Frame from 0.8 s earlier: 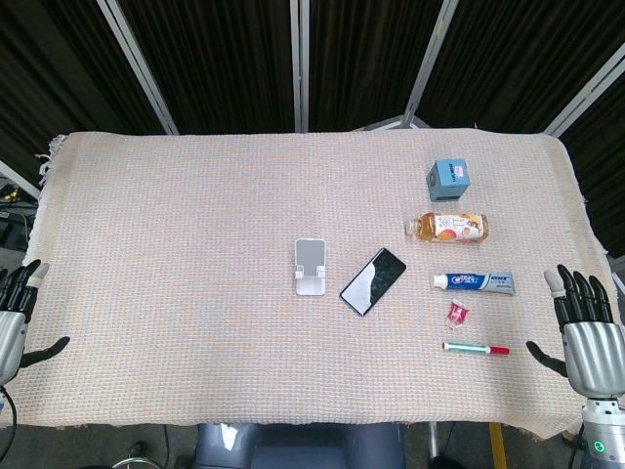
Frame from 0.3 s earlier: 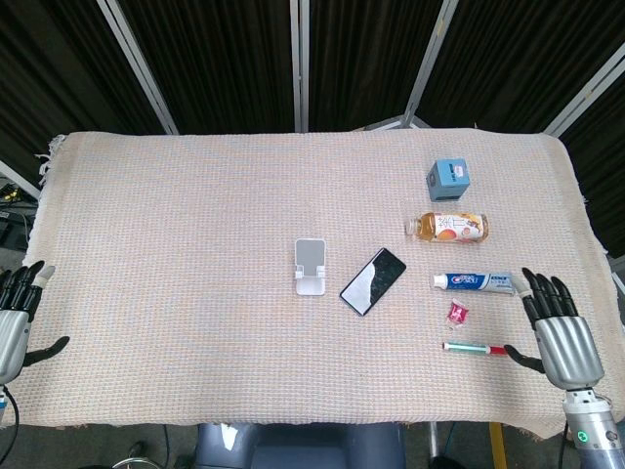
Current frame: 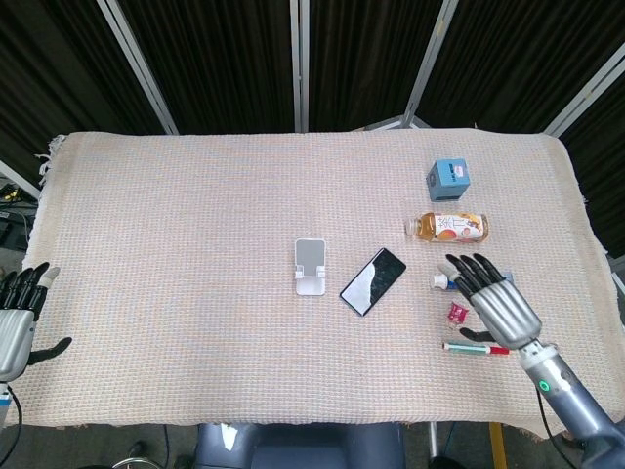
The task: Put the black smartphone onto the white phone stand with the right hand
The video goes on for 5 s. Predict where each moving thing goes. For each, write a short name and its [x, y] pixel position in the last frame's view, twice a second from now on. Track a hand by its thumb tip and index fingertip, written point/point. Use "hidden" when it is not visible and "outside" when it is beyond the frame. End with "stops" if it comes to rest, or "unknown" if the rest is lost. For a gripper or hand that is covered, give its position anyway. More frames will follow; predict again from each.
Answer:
black smartphone: [373, 281] [373, 281] [373, 281] [378, 284] [385, 279] [387, 252] [351, 230] [330, 239] [319, 244] [314, 246] [310, 243]
right robot hand: [461, 330]/[440, 266] [410, 308]/[370, 262] [395, 309]/[352, 272] [394, 304]/[355, 275] [397, 296]/[360, 273] [401, 272]/[358, 258] [371, 235]/[322, 243] [350, 236]/[304, 239] [339, 241]/[296, 242] [334, 243]/[292, 243] [329, 242]/[281, 250]

